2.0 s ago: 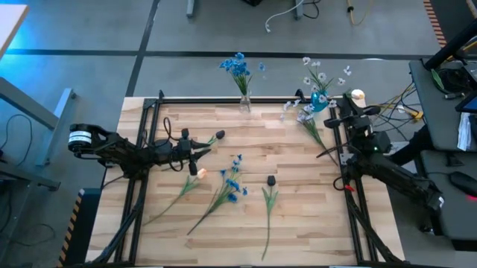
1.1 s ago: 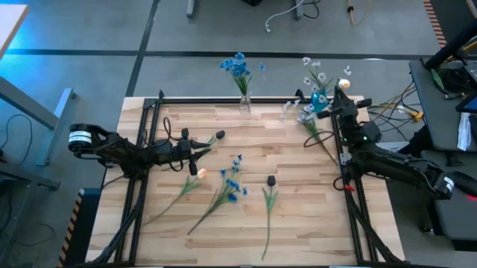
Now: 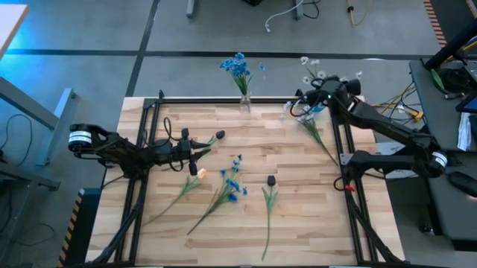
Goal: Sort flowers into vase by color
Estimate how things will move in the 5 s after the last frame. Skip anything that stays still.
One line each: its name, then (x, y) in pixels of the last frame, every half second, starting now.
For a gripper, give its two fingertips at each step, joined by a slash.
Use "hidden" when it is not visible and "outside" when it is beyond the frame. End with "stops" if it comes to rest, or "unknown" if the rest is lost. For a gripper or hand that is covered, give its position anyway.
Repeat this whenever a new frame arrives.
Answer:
black tulip: (198, 152) (198, 152) (198, 152) (198, 152) (198, 152) (198, 151) (207, 136) (230, 105) (242, 85) (244, 77) (244, 78)
robot's left gripper: (210, 146)/(211, 150) (211, 146)/(211, 150) (211, 150)/(212, 154) (213, 156)/(213, 159) (204, 143)/(207, 150) (204, 141)/(207, 148) (218, 134)/(218, 134) (233, 100)/(233, 100) (248, 80)/(248, 80) (248, 69)/(248, 69) (249, 73)/(249, 73)
robot's right gripper: (323, 83)/(334, 80) (327, 79)/(338, 75) (318, 94)/(319, 93) (301, 120)/(301, 120) (295, 140)/(295, 140) (287, 145)/(287, 145) (285, 146)/(285, 146) (282, 147)/(282, 147) stops

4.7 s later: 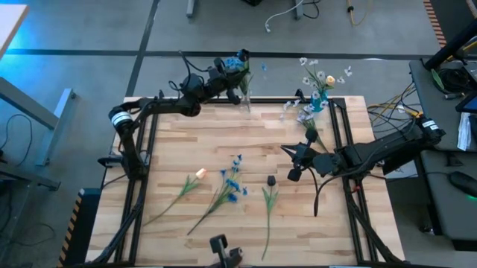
black tulip: (244, 74) (244, 79) (244, 84) (245, 92) (249, 97) (250, 100) stops
robot's left gripper: (247, 69)/(247, 69) (250, 75)/(250, 75) (248, 81)/(249, 83) (241, 89)/(243, 96) (228, 94)/(230, 102) (213, 119)/(214, 125) (198, 159)/(199, 162) (184, 180)/(186, 184) stops
robot's right gripper: (281, 147)/(281, 147) (281, 147)/(281, 147) (281, 147)/(281, 147) (281, 147)/(281, 147) (281, 146)/(281, 145) (282, 146)/(282, 146) (287, 150)/(287, 150) (300, 142)/(300, 142) (309, 133)/(312, 129) (309, 136)/(315, 130) (307, 135)/(308, 133)

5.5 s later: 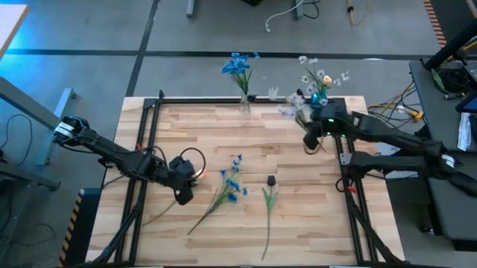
white flower sprig: (298, 116) (326, 86) (353, 71) (351, 72) (348, 73) (346, 74) (347, 71) (346, 73) (341, 77) (341, 85) (338, 89)
robot's left gripper: (196, 181)/(197, 185) (203, 180)/(204, 183) (208, 181)/(209, 185) (216, 174)/(216, 177) (220, 162)/(220, 165) stops
robot's right gripper: (304, 125)/(305, 125) (325, 106)/(325, 106) (339, 89)/(339, 89) (338, 89)/(338, 89) (334, 85)/(334, 85) (334, 87)/(334, 87) (336, 84)/(336, 84) (334, 83)/(334, 83) (329, 86)/(333, 85) (324, 89)/(333, 87) (326, 91)/(337, 88)

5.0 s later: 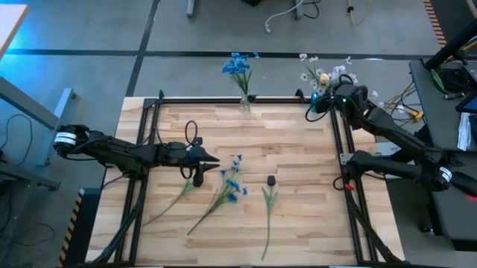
blue flower sprig: (223, 193) (223, 193) (223, 193) (223, 193) (224, 195) (228, 177) (222, 124) (225, 85) (237, 70) (241, 73) (244, 78)
robot's left gripper: (220, 161)/(220, 165) (217, 163)/(217, 167) (213, 183)/(214, 188) (210, 198)/(212, 209) (209, 201)/(210, 207) (220, 189)/(220, 189) (229, 139)/(229, 139) (233, 97)/(233, 97) (245, 77)/(245, 77) (247, 81)/(247, 81) (246, 84)/(248, 88)
robot's right gripper: (326, 91)/(337, 88) (326, 88)/(336, 84) (325, 85)/(335, 79) (325, 86)/(335, 80) (326, 84)/(336, 78) (326, 85)/(334, 80) (320, 89)/(321, 88) (307, 95)/(307, 95) (304, 96)/(304, 95) (302, 97)/(303, 96) (300, 97)/(301, 97)

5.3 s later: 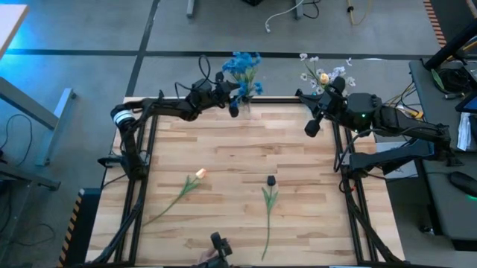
peach tulip: (180, 195) (180, 195) (180, 195) (180, 195) (180, 195) (180, 195) (180, 195) (183, 193) (214, 180) (237, 159) (243, 153)
robot's left gripper: (244, 85)/(247, 91) (239, 91)/(241, 98) (224, 100)/(226, 106) (220, 111)/(221, 114) (213, 151)/(213, 151) (193, 177)/(193, 178) (186, 186)/(188, 192) (187, 188)/(189, 191) (221, 181)/(221, 181) (240, 158)/(240, 158) (249, 151)/(249, 151)
robot's right gripper: (300, 97)/(301, 97) (300, 98)/(301, 97) (292, 109)/(292, 109) (297, 110)/(297, 110) (284, 136)/(284, 136) (283, 141)/(283, 141) (283, 141)/(283, 141) (283, 141)/(283, 141) (282, 145)/(282, 145) (271, 155)/(271, 152) (251, 160)/(252, 151)

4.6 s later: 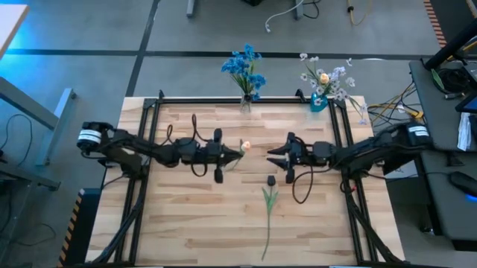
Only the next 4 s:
peach tulip: (241, 155) (244, 152) (247, 150) (268, 132) (309, 122) (316, 113) (324, 104) (323, 98) (320, 93)
robot's right gripper: (267, 157)/(267, 152) (249, 159)/(250, 151) (244, 154)/(244, 151) (264, 133)/(265, 132) (308, 114)/(308, 114) (324, 105)/(324, 105) (322, 98)/(323, 98) (322, 92)/(322, 92) (321, 88)/(321, 88)

